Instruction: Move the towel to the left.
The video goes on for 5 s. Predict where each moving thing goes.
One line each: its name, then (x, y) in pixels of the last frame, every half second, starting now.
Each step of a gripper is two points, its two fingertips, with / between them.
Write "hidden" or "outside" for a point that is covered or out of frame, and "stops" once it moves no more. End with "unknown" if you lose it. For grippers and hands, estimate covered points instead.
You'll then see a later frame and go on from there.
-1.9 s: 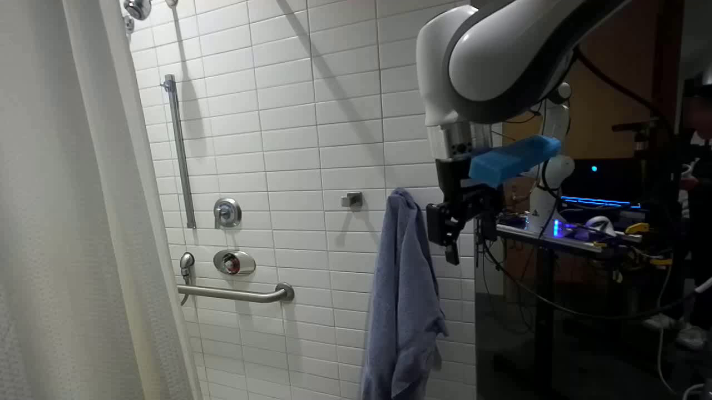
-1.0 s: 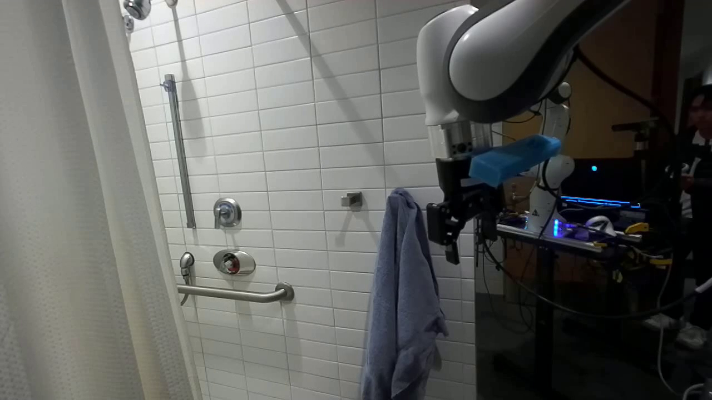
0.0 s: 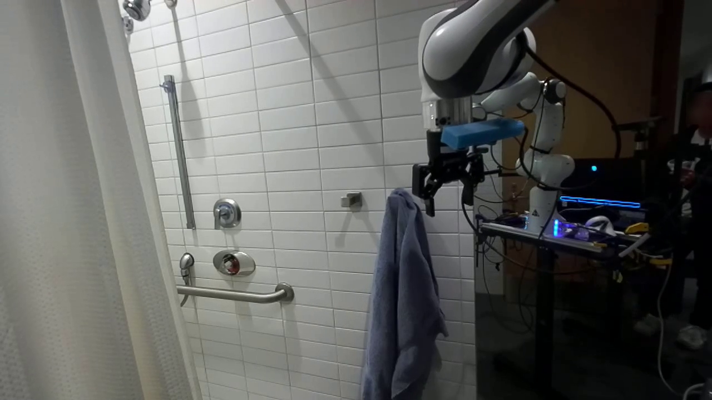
gripper: (467, 207)/(433, 218) (467, 207)/(433, 218) (460, 189)/(426, 196) (444, 186)/(410, 187) (444, 186)/(410, 188) (452, 183)/(418, 185) (453, 179)/(418, 178) (455, 178)/(422, 176) (454, 180)/(422, 180) (443, 184)/(410, 183) (442, 185)/(409, 185)

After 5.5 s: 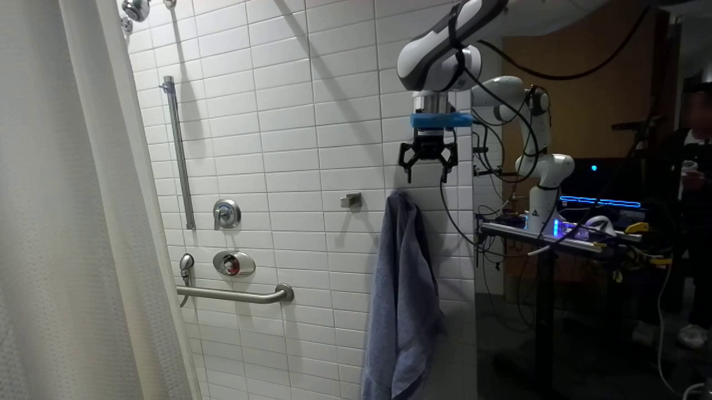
gripper: (443, 183)/(411, 184) (442, 186)/(409, 187) (428, 195)/(397, 195) (422, 194)/(392, 194) (422, 195)/(392, 195) (422, 198)/(392, 198) (420, 204)/(391, 204) (427, 209)/(398, 211) (440, 211)/(411, 216) (435, 209)/(408, 216) (429, 210)/(403, 216)

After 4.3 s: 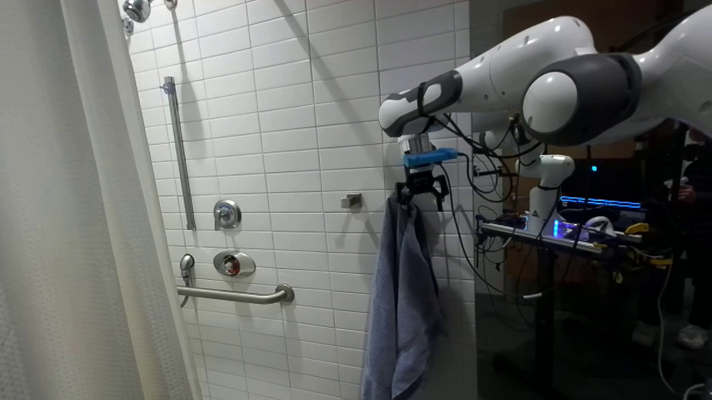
blue towel: (402, 310) (400, 310) (399, 310) (400, 310) (400, 310) (400, 310) (400, 310) (400, 311) (398, 311) (387, 312) (397, 312)
gripper: (440, 211)/(412, 217) (430, 210)/(403, 216) (428, 212)/(402, 217) (435, 225)/(408, 230) (446, 233)/(419, 239) (445, 232)/(418, 238) (435, 234)/(408, 240) (432, 227)/(407, 235) (422, 231)/(398, 239) (410, 234)/(387, 242) (406, 236)/(393, 241)

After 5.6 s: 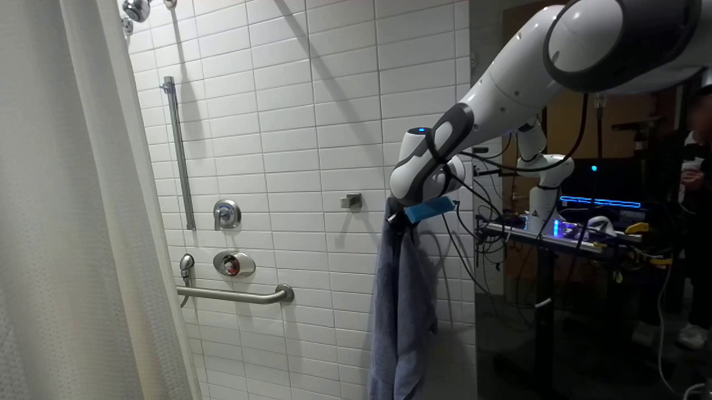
blue towel: (400, 312) (412, 303) (415, 291) (415, 282) (401, 282) (389, 286) (395, 292) (382, 287) (361, 278) (359, 274) (365, 276)
gripper: (404, 238)/(402, 238) (410, 230)/(408, 231) (415, 203)/(413, 204) (410, 178)/(408, 180) (397, 177)/(395, 178) (389, 183)/(387, 184) (396, 190)/(393, 191) (380, 191)/(378, 192) (360, 186)/(358, 187) (367, 185)/(365, 186) (369, 187)/(367, 188)

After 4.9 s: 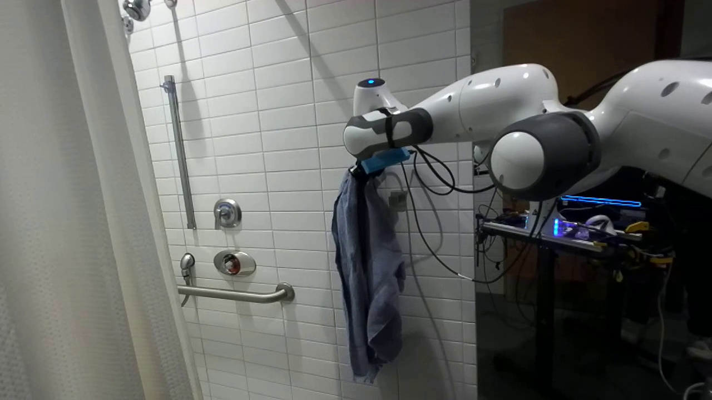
blue towel: (367, 274) (361, 278) (358, 276) (358, 274) (359, 274) (362, 277) (364, 279) (364, 281) (361, 292) (358, 304) (355, 315)
gripper: (370, 187)/(368, 187) (364, 188)/(362, 189) (355, 188)/(353, 189) (357, 181)/(355, 182) (355, 189)/(353, 190) (362, 188)/(361, 189) (366, 188)/(364, 189) (367, 189)/(364, 191) (373, 184)/(359, 192) (376, 178)/(354, 191) (377, 185)/(354, 197)

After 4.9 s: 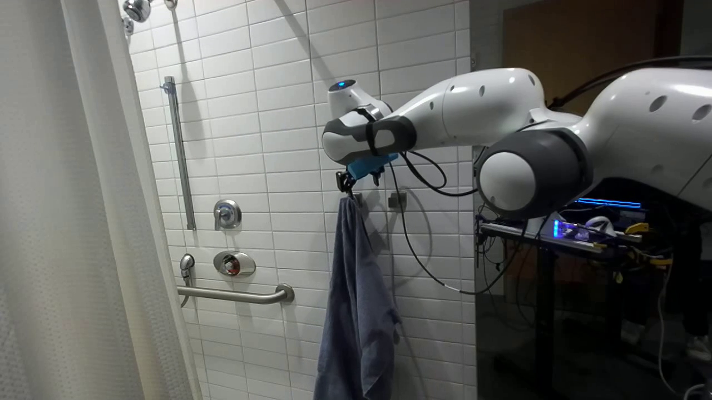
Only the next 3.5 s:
gripper: (376, 184)/(353, 196) (380, 166)/(354, 177) (385, 164)/(355, 170) (395, 184)/(363, 189) (396, 187)/(363, 193) (393, 187)/(362, 192) (387, 188)/(361, 191) (390, 188)/(367, 191)

